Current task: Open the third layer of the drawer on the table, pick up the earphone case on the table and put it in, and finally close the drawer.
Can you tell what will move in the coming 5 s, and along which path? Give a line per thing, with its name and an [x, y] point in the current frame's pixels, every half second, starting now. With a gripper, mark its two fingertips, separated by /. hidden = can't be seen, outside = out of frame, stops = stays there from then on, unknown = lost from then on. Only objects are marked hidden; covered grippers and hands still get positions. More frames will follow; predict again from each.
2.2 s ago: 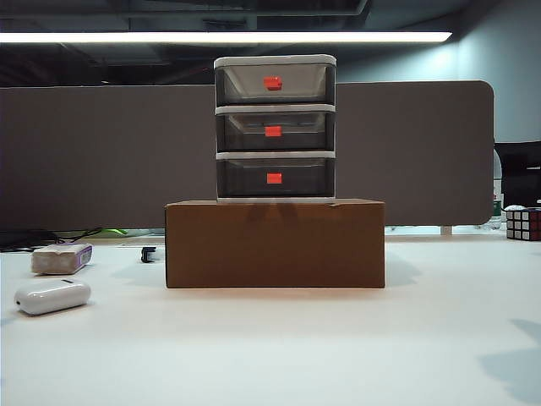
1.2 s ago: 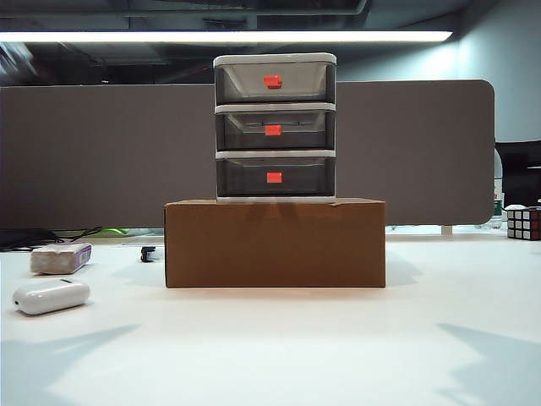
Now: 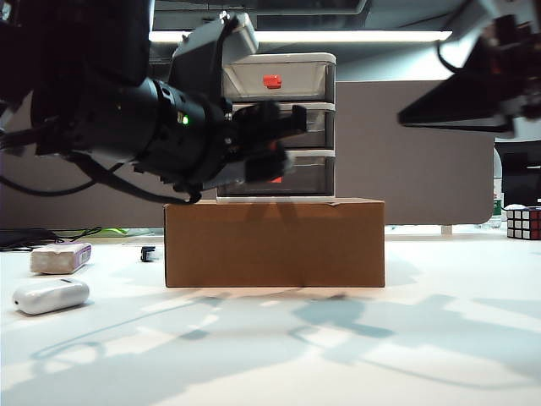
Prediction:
third translucent drawer with red handle: [276, 177] [276, 177] [276, 177] [276, 177] [276, 177] [276, 177] [276, 177] [276, 177] [280, 177] [287, 177] [291, 176]
three-tier plastic drawer cabinet: [276, 128] [276, 128] [276, 128] [276, 128] [276, 128] [276, 128] [276, 128] [276, 128] [280, 128] [287, 127] [289, 127]
robot's left gripper: [256, 173]/[289, 168] [268, 192]/[304, 186] [261, 189]/[298, 184] [261, 181]/[298, 175] [261, 177]/[288, 173] [261, 177]/[287, 173] [259, 179]/[286, 175] [267, 178]/[287, 175] [277, 181]/[281, 180] [286, 181]/[290, 180] [295, 184]/[299, 183]
robot's right gripper: [395, 121]/[398, 123] [356, 101]/[358, 103] [354, 99]/[357, 101] [354, 99]/[357, 101] [354, 99]/[357, 101] [354, 99]/[357, 101] [354, 99]/[357, 101] [354, 99]/[357, 101] [351, 99]/[352, 99] [329, 89]/[330, 90] [294, 95]/[295, 95]

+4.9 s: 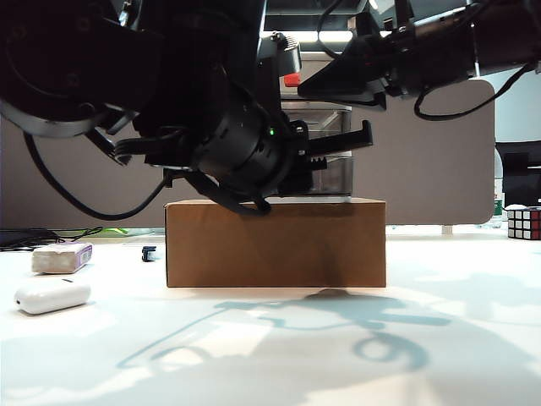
white earphone case: [52, 297] [52, 297] [52, 297] [52, 297] [52, 297] [52, 297] [52, 297] [54, 297] [67, 281] [92, 191] [155, 128]
robot's left gripper: [294, 183]/[298, 182] [280, 185]/[285, 184] [284, 196]/[304, 194] [95, 98]/[136, 100] [12, 169]/[34, 167] [9, 256]/[59, 261] [18, 270]/[65, 287] [42, 297]/[86, 314] [59, 304]/[81, 312] [89, 198]/[110, 199] [155, 110]/[171, 108]
robot's right gripper: [299, 93]/[300, 94] [294, 97]/[294, 98] [294, 97]/[295, 97] [287, 101]/[288, 101] [287, 79]/[288, 79] [289, 94]/[289, 94] [290, 97]/[290, 97] [290, 97]/[290, 98] [290, 97]/[291, 98] [293, 84]/[293, 84] [296, 62]/[296, 62]

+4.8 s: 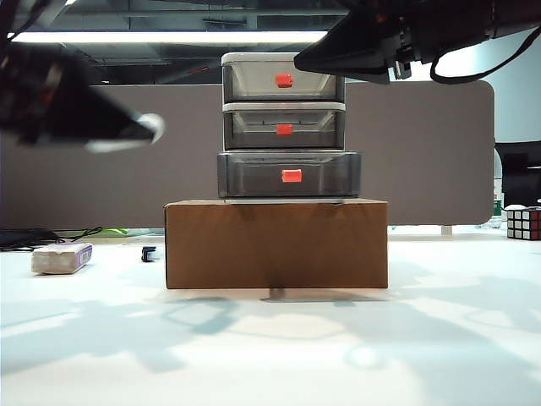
white earphone case: [126, 134] [216, 116] [274, 137] [277, 137] [262, 183] stops
robot's left gripper: [129, 140]/[146, 138] [212, 105]/[228, 102] [276, 144]/[295, 145] [281, 140]/[303, 141] [273, 147]/[296, 147] [246, 158]/[248, 158] [256, 175]/[259, 176] [270, 151]/[272, 151] [129, 47]/[131, 46] [9, 92]/[11, 90] [10, 151]/[12, 150]
robot's right gripper: [296, 64]/[296, 64] [297, 55]/[297, 56] [297, 59]/[297, 59] [297, 57]/[298, 58] [297, 57]/[298, 58] [298, 58]/[298, 59] [298, 58]/[298, 59] [308, 64]/[309, 64] outside outside outside

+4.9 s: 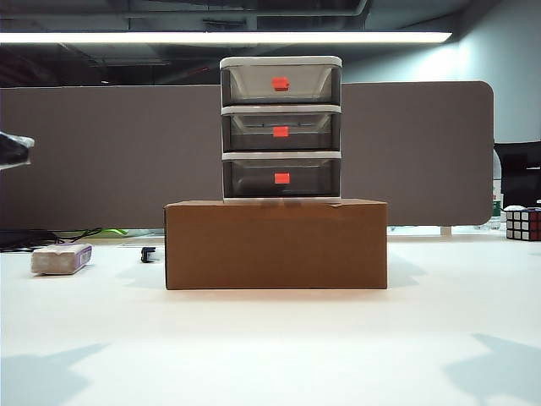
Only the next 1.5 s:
robot's left gripper: [16, 152]/[19, 151] outside outside outside

